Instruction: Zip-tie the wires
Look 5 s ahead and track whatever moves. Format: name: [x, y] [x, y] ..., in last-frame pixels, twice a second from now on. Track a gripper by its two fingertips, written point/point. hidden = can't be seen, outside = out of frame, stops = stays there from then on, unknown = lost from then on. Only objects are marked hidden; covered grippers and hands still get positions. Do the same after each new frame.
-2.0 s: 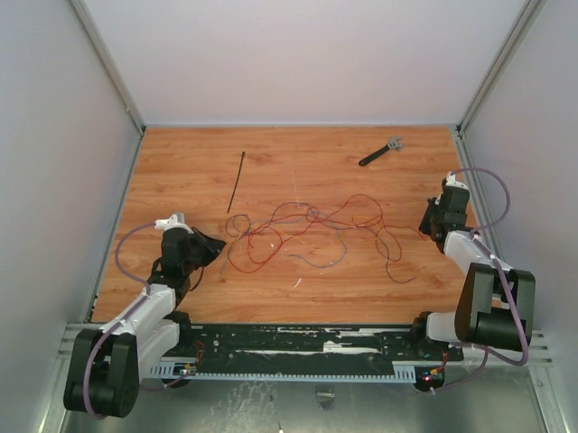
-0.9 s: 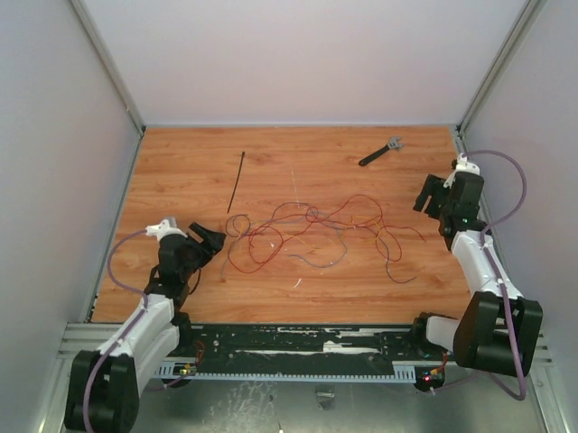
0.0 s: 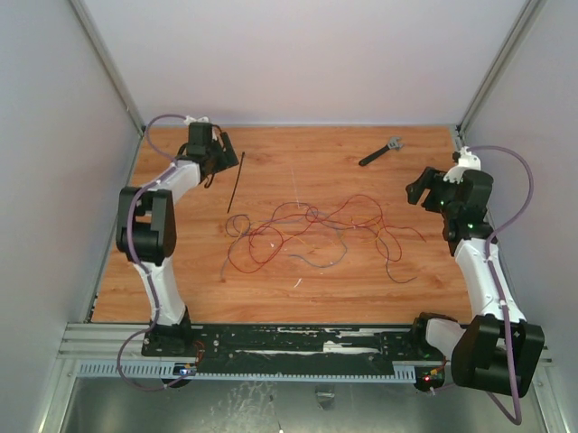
black zip tie: [237, 182] [237, 182] [236, 182] [234, 159] [247, 198] [256, 222] [256, 222] [256, 222] [256, 222] [257, 220] [261, 191]
left gripper: [230, 150]/[238, 163] [239, 149]/[247, 157] [238, 160]/[247, 160] [238, 136]/[242, 136] [250, 141]/[251, 143] [259, 154]/[257, 159] [260, 179]/[262, 182] [259, 196]/[268, 195] [259, 199]/[267, 198] [262, 196]/[268, 194] [269, 158]/[269, 162]
right gripper: [406, 189]/[411, 204] [406, 189]/[410, 204] [403, 188]/[409, 204] [375, 182]/[388, 202] [323, 184]/[342, 204] [293, 188]/[314, 206] [302, 192]/[320, 210] [312, 195]/[328, 215] [315, 194]/[329, 215] [315, 196]/[329, 216] [303, 201]/[320, 219]

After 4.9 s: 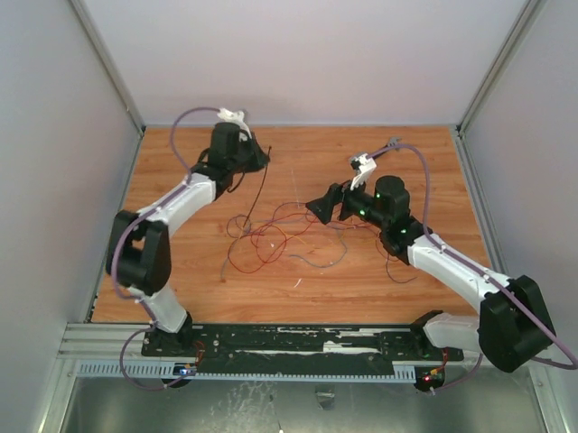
black zip tie: [259, 191] [267, 191] [274, 191] [273, 181] [279, 183] [285, 185] [294, 188] [295, 188] [295, 187] [292, 185] [290, 177]
left gripper: [268, 159]/[268, 162] [273, 157]/[273, 161] [278, 156]/[277, 160] [278, 157]/[278, 161] [280, 157]/[279, 161] [283, 156]/[281, 160] [285, 154]/[283, 159] [285, 162]/[284, 166] [285, 164]/[283, 169] [284, 161]/[282, 166] [286, 148]/[284, 152]
right gripper: [306, 205]/[325, 224] [290, 189]/[300, 201] [275, 173]/[276, 179] [273, 173]/[274, 177] [275, 169]/[277, 173] [280, 169]/[283, 172] [287, 175]/[291, 177] [287, 177]/[292, 179] [286, 179]/[293, 181] [291, 181]/[300, 189] [314, 189]/[324, 211]

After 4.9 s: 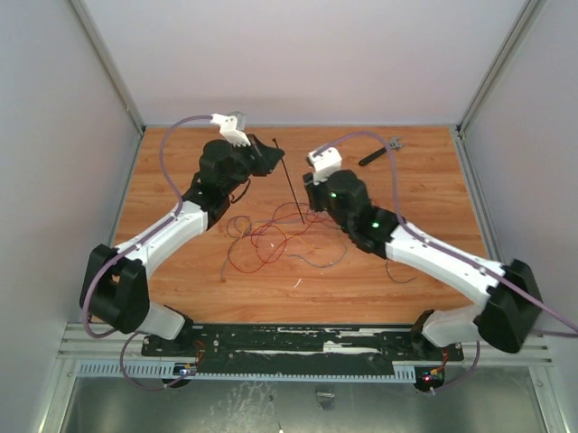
black zip tie: [289, 181] [292, 165] [298, 164] [306, 167] [311, 182] [311, 197] [309, 203] [308, 205] [308, 206] stops
left gripper: [284, 152]/[282, 156] [292, 137]/[290, 141] [300, 137]/[299, 140] [308, 140]/[307, 143] [316, 155]/[314, 159] [318, 171]/[316, 174] [316, 177]/[314, 181] [315, 180]/[313, 183] stops
right gripper: [304, 184]/[313, 206] [339, 202]/[350, 224] [344, 211]/[356, 232] [342, 217]/[355, 238] [340, 221]/[354, 242] [333, 237]/[350, 255] [324, 257]/[344, 269] [318, 265]/[338, 273] [320, 266]/[336, 272] [333, 262]/[345, 268] [349, 249]/[356, 253]

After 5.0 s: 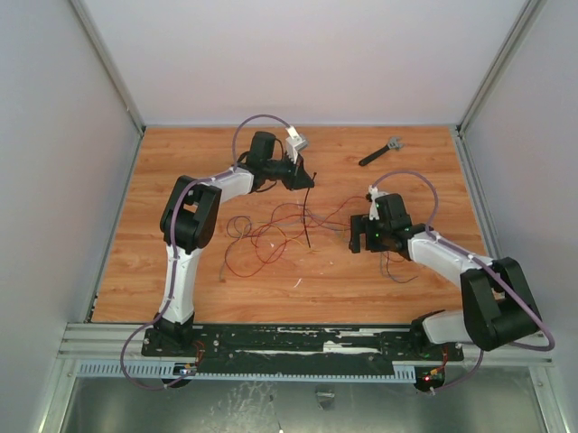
right gripper: [350, 248]/[357, 253] [346, 244]/[353, 248] [321, 251]/[337, 258] [302, 256]/[323, 264] [293, 259]/[312, 264] [295, 253]/[312, 259] [298, 242]/[315, 247] [297, 237]/[313, 242] [302, 246]/[323, 254] [313, 235]/[331, 252] [318, 223]/[333, 236]

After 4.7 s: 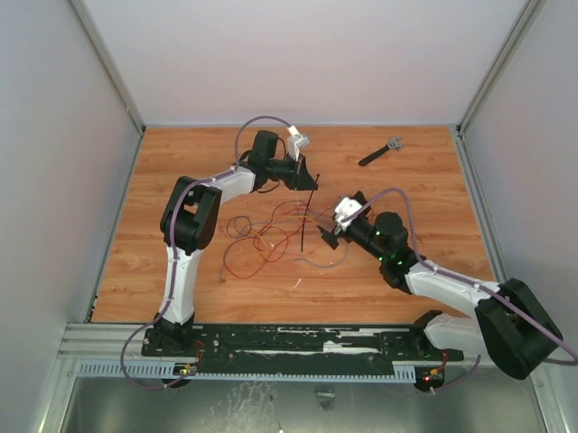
right gripper: [318, 227]/[334, 248] [317, 219]/[331, 226] [317, 211]/[329, 204] [309, 217]/[320, 204] [304, 221]/[313, 203] [301, 222]/[309, 202] [297, 227]/[304, 205] [293, 234]/[300, 210] [290, 241]/[297, 217] [292, 246]/[298, 229] [293, 247]/[298, 237]

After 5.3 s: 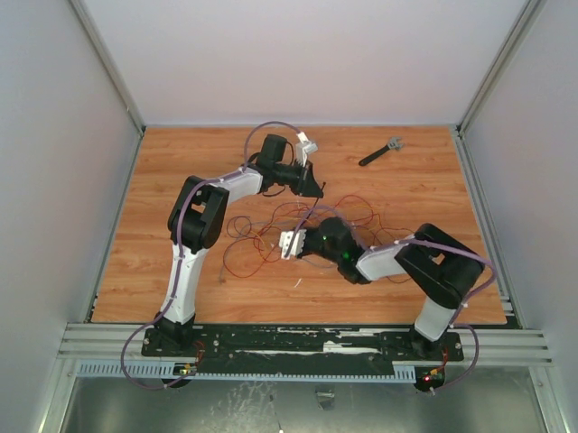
left gripper: [323, 194]/[322, 198] [322, 195]/[320, 198] [315, 196]/[313, 199] [308, 198]/[307, 202] stops
right gripper: [294, 244]/[297, 238] [303, 226]/[305, 230] [306, 221]/[308, 224] [308, 221]/[310, 224] [311, 226]/[312, 230] [310, 226]/[312, 230] [310, 226]/[312, 229] [311, 226]/[312, 230] [309, 223]/[311, 226] stops

